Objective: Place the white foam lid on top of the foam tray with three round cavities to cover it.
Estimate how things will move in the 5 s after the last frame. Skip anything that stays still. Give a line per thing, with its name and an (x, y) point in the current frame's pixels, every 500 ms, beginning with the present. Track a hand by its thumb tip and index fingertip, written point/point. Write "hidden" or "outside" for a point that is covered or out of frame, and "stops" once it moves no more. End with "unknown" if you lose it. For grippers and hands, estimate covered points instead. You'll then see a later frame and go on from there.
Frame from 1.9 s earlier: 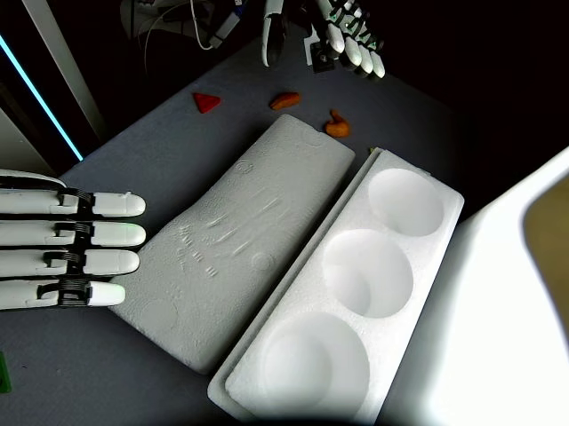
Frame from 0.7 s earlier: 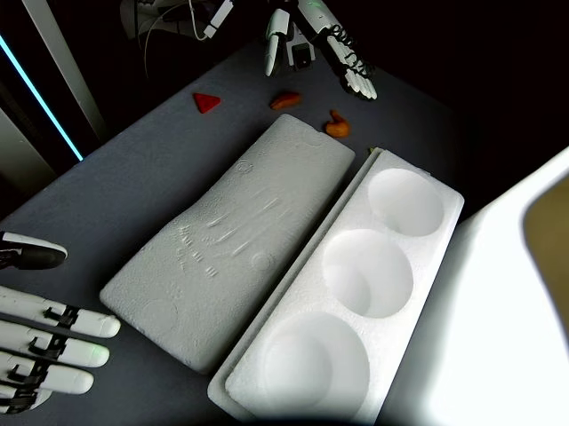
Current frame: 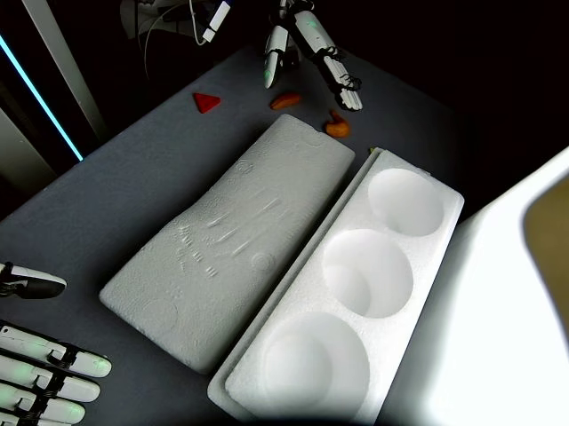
white foam lid: (230, 244) (230, 244) (230, 244) (231, 246) (231, 245) (228, 230) (223, 214) (241, 228) (274, 250) (307, 262) (340, 274)
left robot hand: (65, 285)/(110, 367) (76, 284)/(126, 360) (89, 283)/(140, 358) (99, 284)/(151, 357) (106, 281)/(158, 354) (96, 266)/(151, 339) (75, 249)/(133, 331) (83, 264)/(141, 363) (116, 292)/(173, 395) (150, 315)/(204, 410) (184, 338)/(236, 424)
right robot hand: (267, 87)/(349, 108) (253, 92)/(333, 122) (255, 104)/(327, 134) (257, 111)/(331, 139) (259, 114)/(334, 140) (263, 101)/(339, 124) (262, 75)/(345, 90) (276, 70)/(367, 76) (299, 85)/(394, 86) (322, 99)/(418, 96) (345, 113)/(442, 107)

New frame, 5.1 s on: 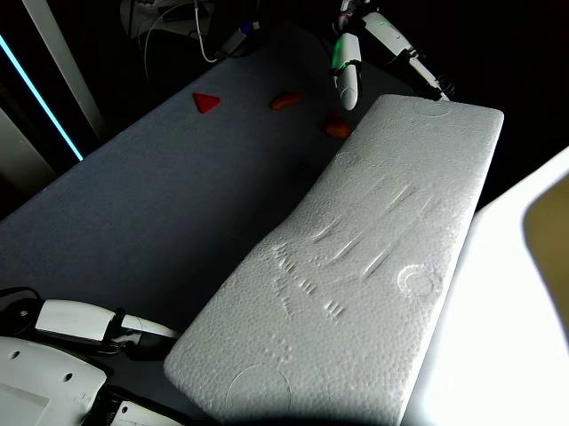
white foam lid: (343, 271) (368, 272) (370, 279) (366, 281) (363, 283) (360, 287) (358, 288) stops
left robot hand: (184, 338)/(236, 424) (201, 350)/(247, 424) (209, 356)/(260, 424) (210, 355)/(262, 424) (211, 353)/(264, 424) (206, 354)/(259, 424) (200, 346)/(255, 424) (184, 350)/(240, 424) (169, 358)/(221, 424) (167, 346)/(222, 424) (167, 345)/(220, 424)
right robot hand: (349, 109)/(446, 103) (364, 108)/(468, 99) (365, 120)/(466, 116) (361, 124)/(461, 123) (358, 129)/(456, 130) (354, 130)/(456, 132) (351, 133)/(450, 130) (341, 134)/(433, 127) (336, 131)/(426, 126) (336, 118)/(436, 124) (331, 115)/(438, 122)

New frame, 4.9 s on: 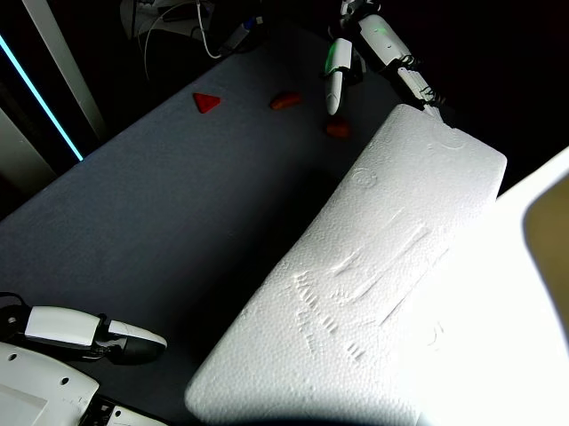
left robot hand: (166, 345)/(219, 424) (171, 343)/(227, 424) (174, 336)/(235, 424) (162, 352)/(222, 424) (152, 362)/(206, 424) (156, 349)/(208, 424) (159, 345)/(221, 424) (156, 346)/(221, 424) (141, 364)/(197, 424) (140, 345)/(201, 424) (100, 260)/(174, 304)
right robot hand: (332, 114)/(439, 123) (330, 115)/(431, 119) (326, 121)/(419, 119) (323, 126)/(412, 121) (325, 121)/(411, 117) (324, 118)/(411, 113) (323, 120)/(410, 117) (322, 123)/(410, 119) (325, 120)/(409, 116) (322, 111)/(412, 114) (283, 82)/(368, 98)

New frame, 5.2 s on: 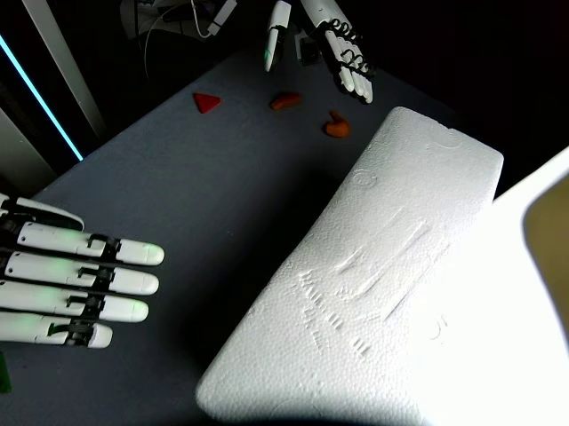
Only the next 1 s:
left robot hand: (84, 225)/(163, 256) (96, 200)/(177, 227) (109, 174)/(192, 199)
right robot hand: (268, 71)/(350, 91) (252, 74)/(330, 99) (236, 76)/(310, 107)

